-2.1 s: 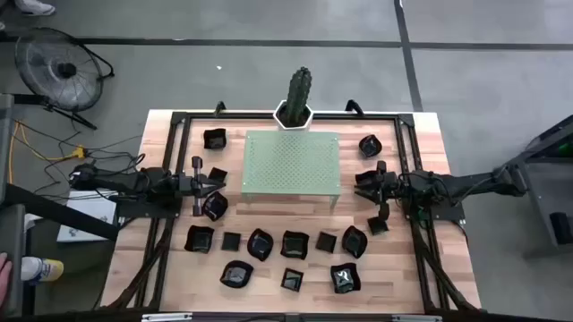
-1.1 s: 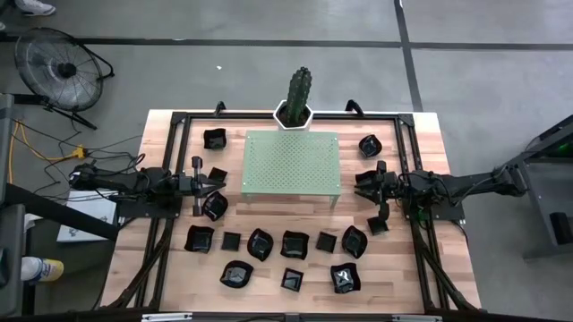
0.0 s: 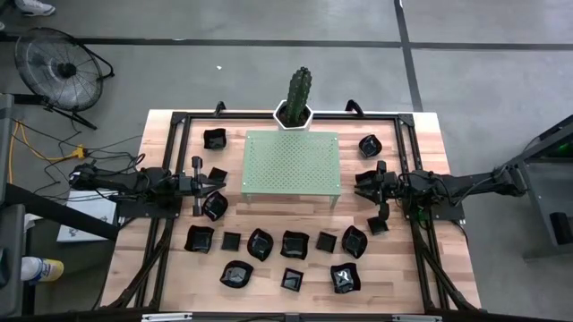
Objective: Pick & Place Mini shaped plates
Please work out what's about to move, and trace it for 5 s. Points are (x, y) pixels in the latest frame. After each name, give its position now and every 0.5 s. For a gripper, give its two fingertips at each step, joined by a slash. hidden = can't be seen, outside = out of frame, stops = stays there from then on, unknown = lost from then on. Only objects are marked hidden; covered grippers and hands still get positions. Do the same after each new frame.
robot's right gripper: (354, 192)/(353, 187) (354, 192)/(354, 187) (354, 192)/(354, 187) (354, 192)/(354, 187) (360, 175)/(361, 172) (364, 161)/(368, 160) (365, 160)/(369, 160) (373, 155)/(377, 157) (375, 153)/(378, 155) stops

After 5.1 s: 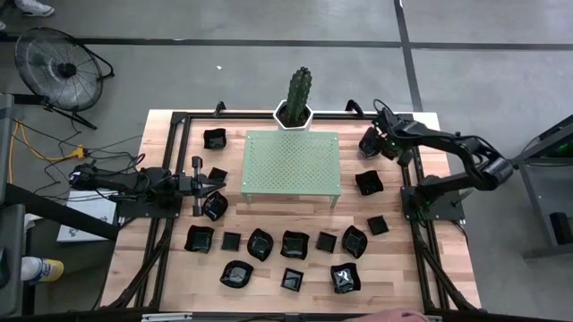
black curved mini dish: (370, 146) (370, 146) (369, 145) (368, 144) (367, 144) (364, 147) (360, 157) (352, 155) (334, 152) (320, 157) (319, 157)
robot's right gripper: (377, 151)/(380, 153) (374, 150)/(378, 152) (375, 151)/(376, 151) (376, 150)/(376, 150) (375, 145)/(375, 145) (373, 146)/(373, 147) (369, 157)/(369, 157) (360, 154)/(360, 154) (341, 154)/(341, 154) (329, 159)/(329, 159) (328, 160)/(328, 160)

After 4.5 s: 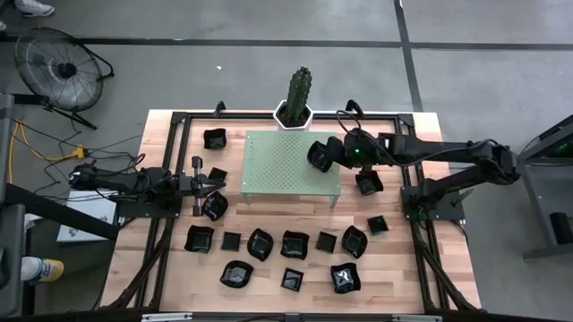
robot's right gripper: (329, 159)/(329, 159) (328, 160)/(328, 160) (327, 159)/(331, 161) (352, 164)/(358, 165) (377, 174)/(384, 174) (381, 185)/(388, 185) (377, 182)/(384, 182) (367, 197)/(371, 192) stops

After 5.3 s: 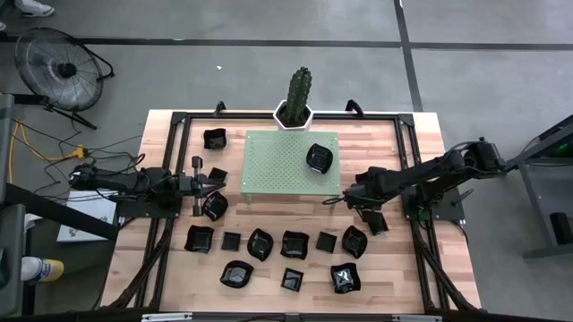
black curved mini dish: (369, 182) (369, 182) (369, 182) (369, 182) (369, 182) (372, 182) (372, 182) (373, 186) (374, 176) (357, 161) (319, 150)
robot's right gripper: (370, 199)/(371, 192) (369, 195)/(370, 188) (366, 196)/(368, 190) (365, 198)/(366, 191) (366, 196)/(366, 193) (366, 196)/(366, 196) (371, 188)/(371, 188) (374, 191)/(374, 191) (369, 187)/(369, 187) (351, 173)/(351, 173) (315, 163)/(315, 163)

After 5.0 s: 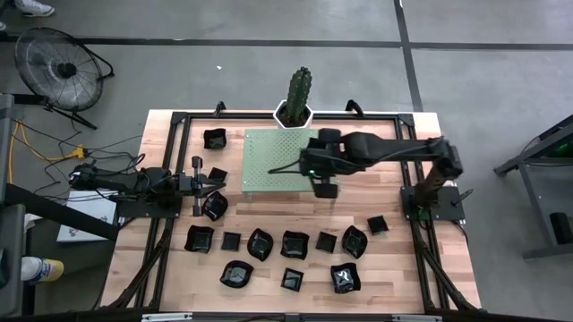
black curved mini dish: (321, 150) (294, 150) stops
robot's right gripper: (317, 164)/(317, 164) (286, 165)/(286, 165) (282, 164)/(282, 164) (287, 166)/(287, 166) (291, 166)/(291, 166) (286, 166)/(286, 166) (287, 167)/(287, 166) (288, 170)/(290, 163) (312, 182)/(318, 173) (342, 216)/(348, 210) (369, 230)/(376, 226)

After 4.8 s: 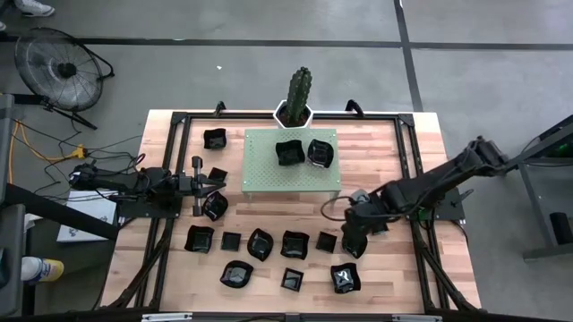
robot's right gripper: (359, 229)/(365, 225) (378, 230)/(386, 227) (384, 226)/(391, 223) (382, 223)/(389, 220) (381, 222)/(388, 220) (382, 224)/(389, 221) (380, 224)/(388, 222) (380, 224)/(387, 222) (383, 224)/(383, 223) (381, 222)/(382, 222) (380, 216)/(380, 216)

